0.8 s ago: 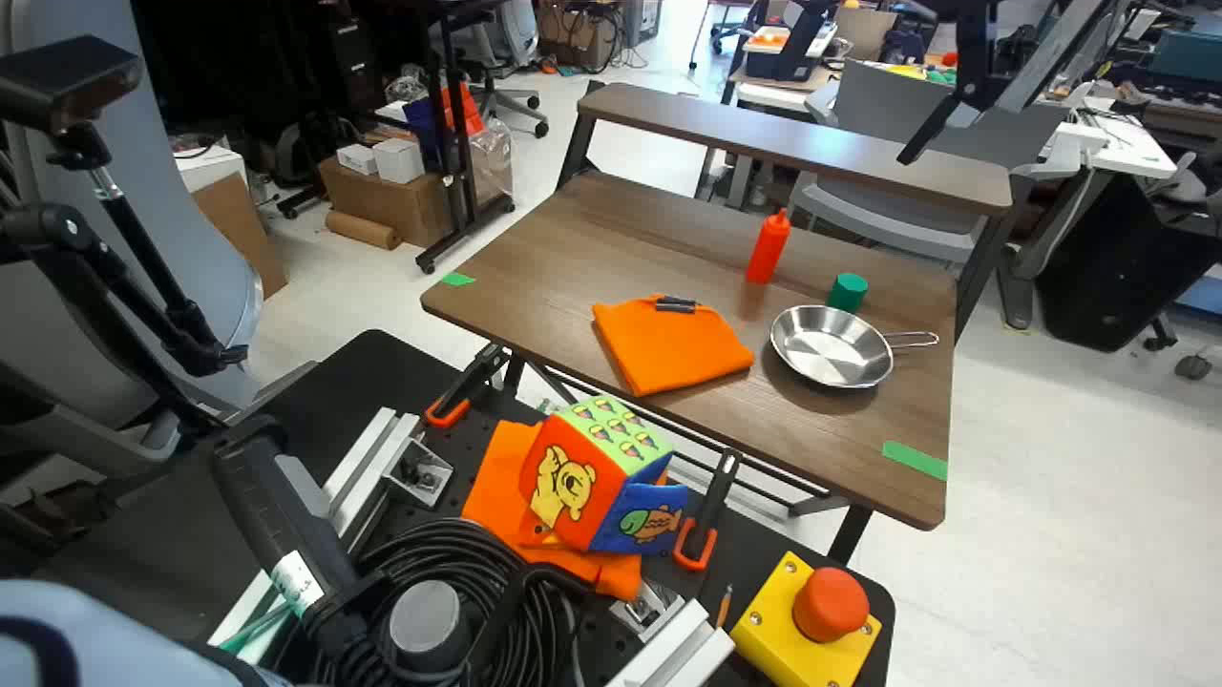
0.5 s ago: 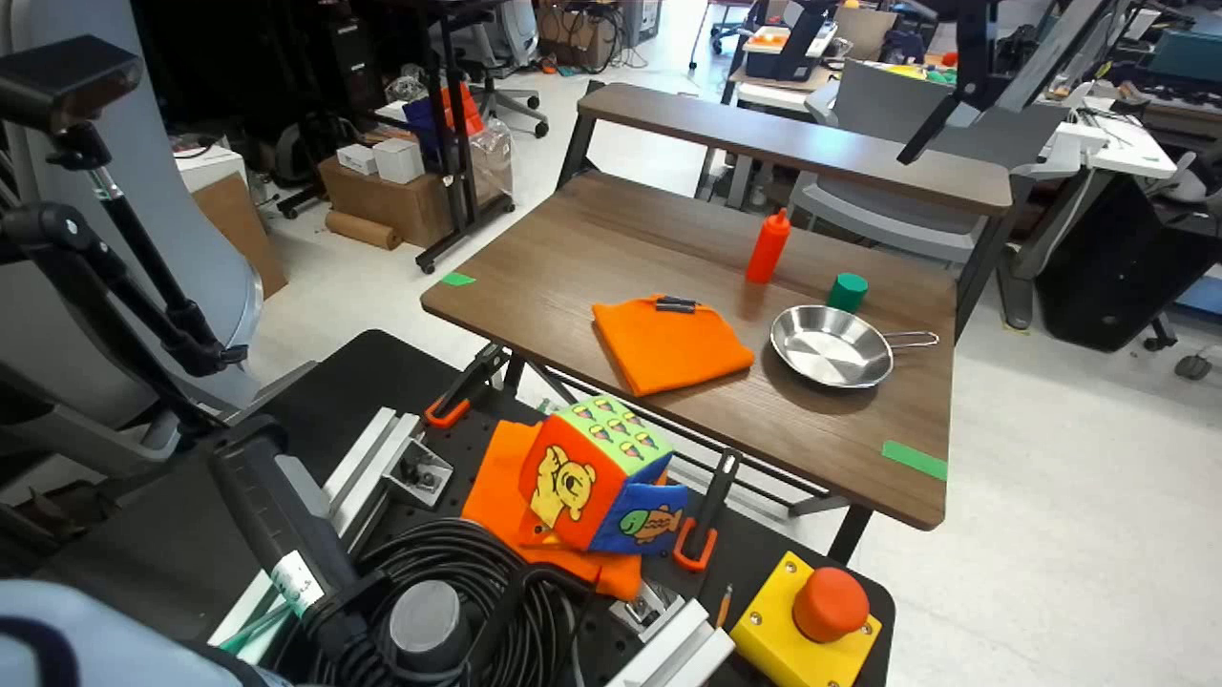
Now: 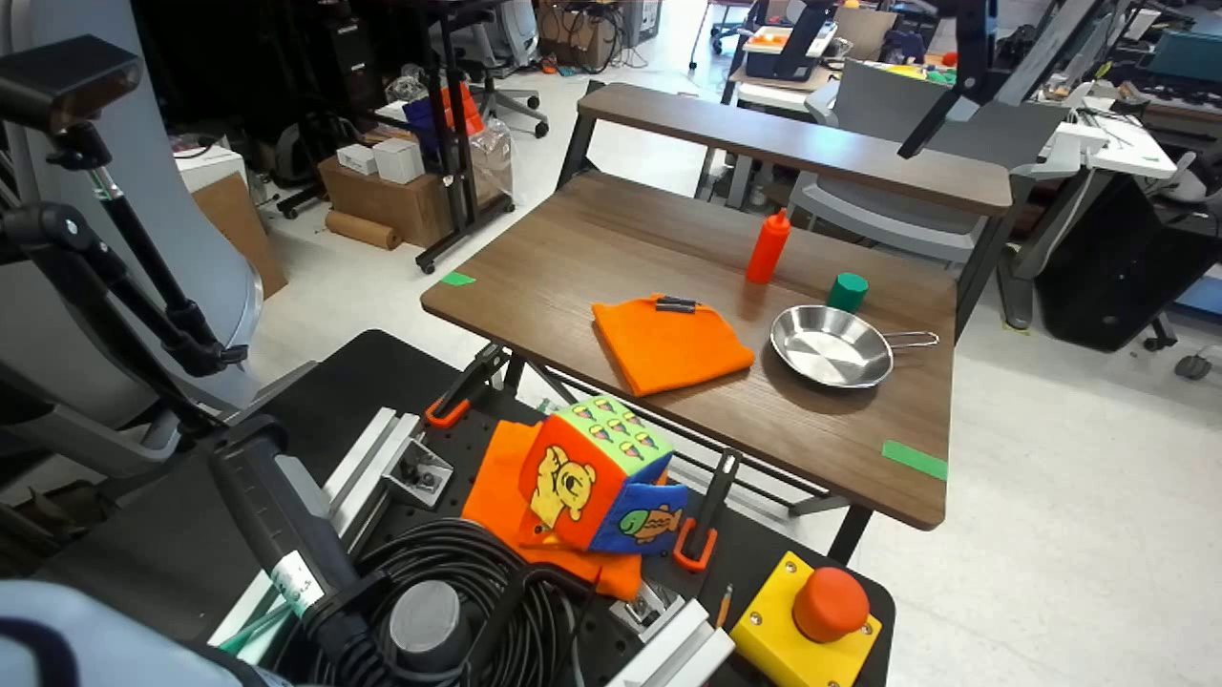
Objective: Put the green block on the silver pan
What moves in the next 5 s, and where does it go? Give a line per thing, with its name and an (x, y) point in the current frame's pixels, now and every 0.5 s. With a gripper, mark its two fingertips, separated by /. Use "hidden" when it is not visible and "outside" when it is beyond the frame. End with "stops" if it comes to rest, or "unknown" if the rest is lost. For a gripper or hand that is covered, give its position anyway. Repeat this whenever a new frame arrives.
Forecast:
green cylindrical block: (848, 292) (848, 292) (848, 292) (848, 292) (848, 292) (848, 292) (848, 292) (859, 263) (866, 240) (846, 253) (836, 275)
gripper: (905, 154)/(790, 81) (958, 96)/(875, 31) (934, 147)/(871, 96) (912, 225)/(850, 186) (903, 274)/(839, 241) (886, 305)/(822, 275) (871, 312)/(825, 292) (867, 300)/(837, 287) (883, 249)/(849, 236) (857, 265)/(820, 249) (838, 293)/(806, 276)

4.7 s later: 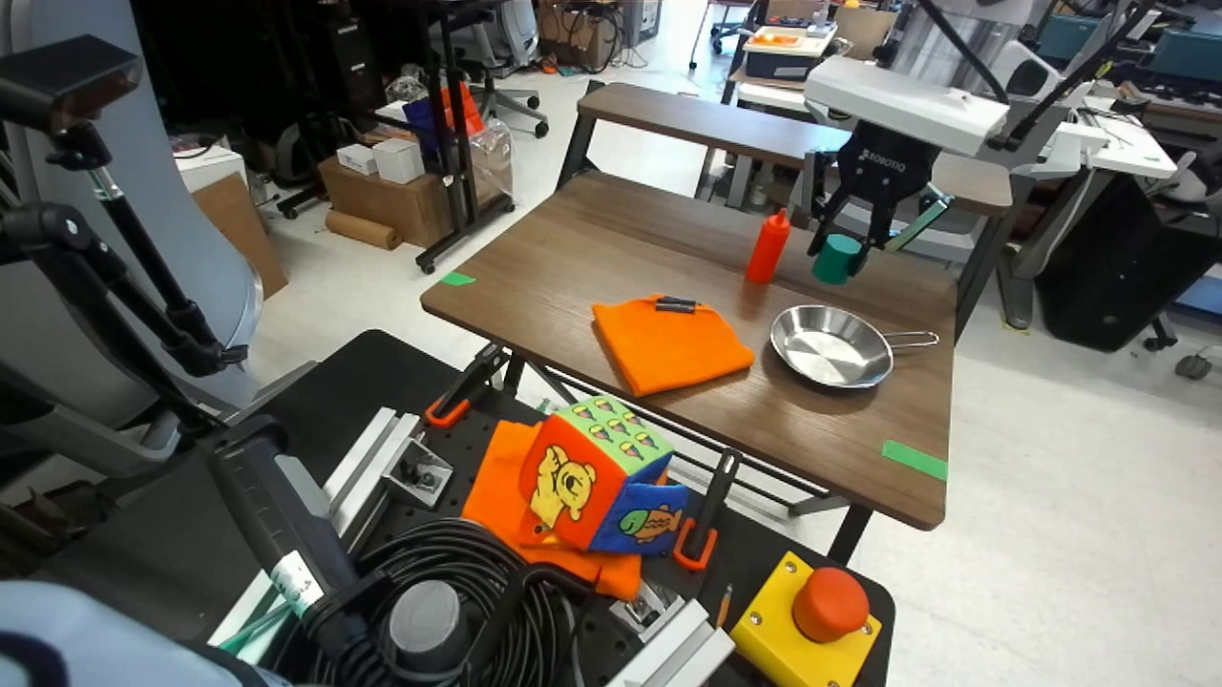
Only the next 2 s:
green cylindrical block: (836, 260) (836, 288) (835, 317) (834, 336) (834, 336)
gripper: (851, 274)/(816, 257) (831, 311)/(801, 293) (841, 339)/(816, 320) (845, 350)/(817, 327) (897, 278)/(831, 239)

